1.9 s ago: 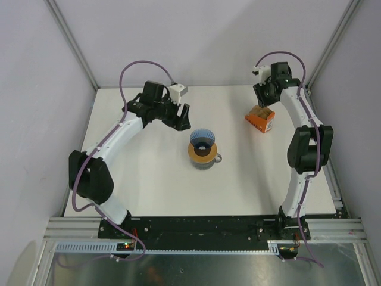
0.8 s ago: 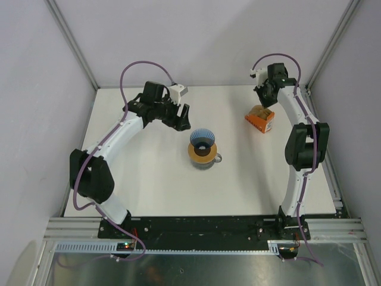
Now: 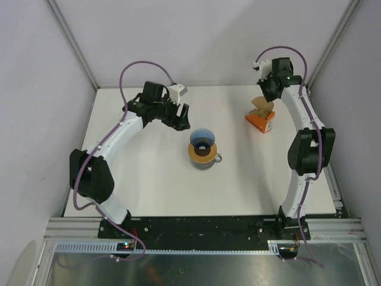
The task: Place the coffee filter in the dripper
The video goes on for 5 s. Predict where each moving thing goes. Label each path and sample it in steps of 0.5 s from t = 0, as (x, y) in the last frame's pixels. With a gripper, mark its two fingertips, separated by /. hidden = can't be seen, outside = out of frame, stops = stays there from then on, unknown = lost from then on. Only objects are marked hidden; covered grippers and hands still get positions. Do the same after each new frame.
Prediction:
brown paper coffee filter: (263, 105) (264, 97) (252, 80) (218, 103) (199, 129) (195, 135) (194, 139) (194, 139) (194, 130) stops
robot's left gripper: (177, 119)/(189, 126) (177, 119)/(189, 126) (175, 118)/(187, 125) (170, 104)/(181, 116) (167, 110)/(175, 127) (178, 120)/(181, 136) (182, 124)/(183, 137) (188, 138)/(188, 141) (187, 131)/(187, 131) (188, 129)/(188, 129) (187, 127)/(187, 127)
robot's right gripper: (268, 98)/(268, 98) (270, 89)/(270, 89) (263, 68)/(263, 68) (227, 99)/(227, 99) (210, 127)/(210, 127) (205, 134)/(205, 134) (204, 134)/(204, 134) (203, 134)/(203, 134) (203, 141)/(207, 119) (194, 145)/(196, 122) (192, 143)/(193, 130)

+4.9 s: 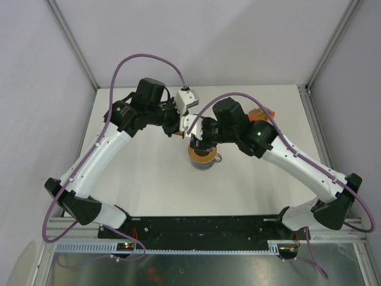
brown paper coffee filter: (192, 128) (193, 125) (195, 124) (201, 122) (201, 130) (203, 135) stops
robot's left gripper: (187, 128)/(187, 128) (188, 121)/(188, 121) (188, 119)/(190, 122) (183, 106)/(192, 117) (180, 105)/(190, 116) (185, 119)/(193, 128) (185, 119)/(193, 128) (175, 117)/(185, 125) (170, 119)/(180, 127) (167, 117)/(178, 124) (167, 117)/(178, 124)
robot's right gripper: (192, 143)/(193, 129) (194, 142)/(194, 142) (195, 141)/(195, 141) (200, 139)/(200, 139) (200, 146)/(200, 146) (198, 147)/(199, 140) (195, 143)/(196, 132) (195, 136)/(195, 136) (200, 139)/(200, 139) (201, 142)/(201, 142) (201, 148)/(201, 148)

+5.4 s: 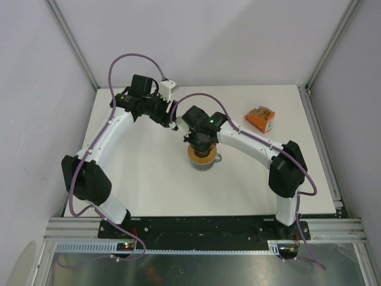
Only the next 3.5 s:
robot's left gripper: (167, 116)/(177, 124) (167, 116)/(178, 123) (168, 116)/(178, 123) (168, 116)/(178, 123) (169, 116)/(179, 124) (162, 112)/(174, 119) (127, 115)/(143, 117) (118, 131)/(136, 131)
robot's right gripper: (202, 149)/(202, 149) (203, 148)/(203, 148) (203, 147)/(203, 147) (202, 145)/(204, 143) (201, 140)/(203, 136) (215, 116)/(233, 102) (266, 119)/(288, 119) (277, 132)/(297, 137)

